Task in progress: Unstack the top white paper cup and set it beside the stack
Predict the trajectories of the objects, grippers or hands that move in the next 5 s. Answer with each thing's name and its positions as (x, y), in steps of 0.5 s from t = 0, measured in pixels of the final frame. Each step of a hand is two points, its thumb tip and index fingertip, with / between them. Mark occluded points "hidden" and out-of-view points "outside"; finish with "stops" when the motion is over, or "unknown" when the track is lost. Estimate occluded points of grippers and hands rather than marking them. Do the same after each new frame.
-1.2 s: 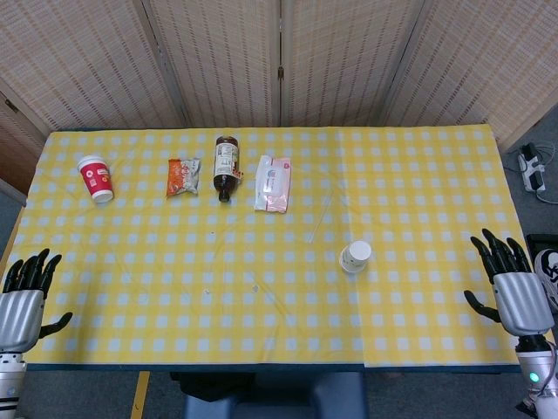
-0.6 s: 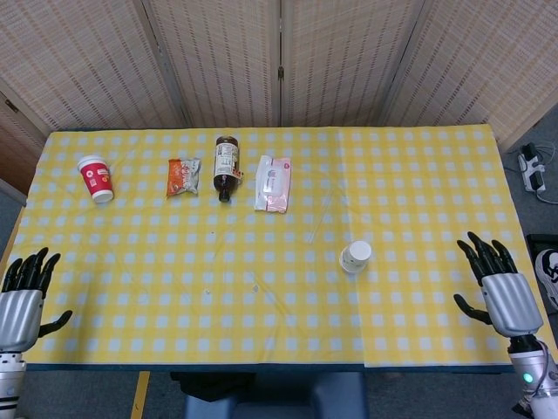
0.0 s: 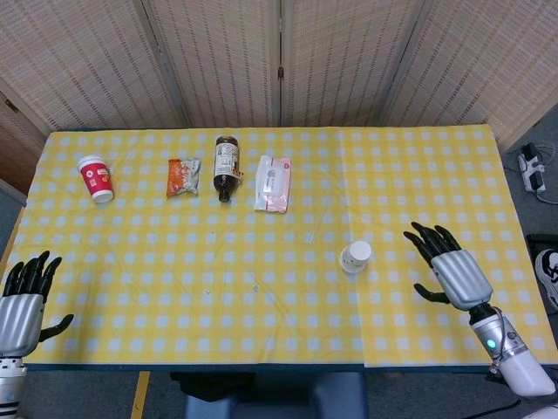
white paper cup: (356, 256) (356, 256) (356, 256) (356, 255) (357, 254) (359, 251) (353, 247) (335, 251) (326, 258) stops
right robot hand: (416, 285)/(405, 233) (383, 274)/(367, 232) (368, 266)/(352, 231) (364, 263)/(350, 234) (363, 262)/(350, 238) (365, 258)/(353, 236) (362, 255)/(348, 231) (344, 258)/(330, 235) (333, 263)/(319, 242) (334, 263)/(320, 241) (337, 259)/(322, 231)

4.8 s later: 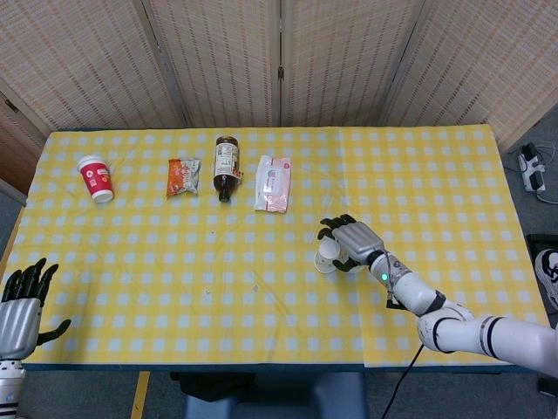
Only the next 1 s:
left robot hand: (69, 320)/(58, 265) (68, 319)/(56, 264) (82, 312)/(71, 256)
right robot hand: (334, 261)/(319, 238) (343, 256)/(325, 219) (407, 266)/(400, 220)

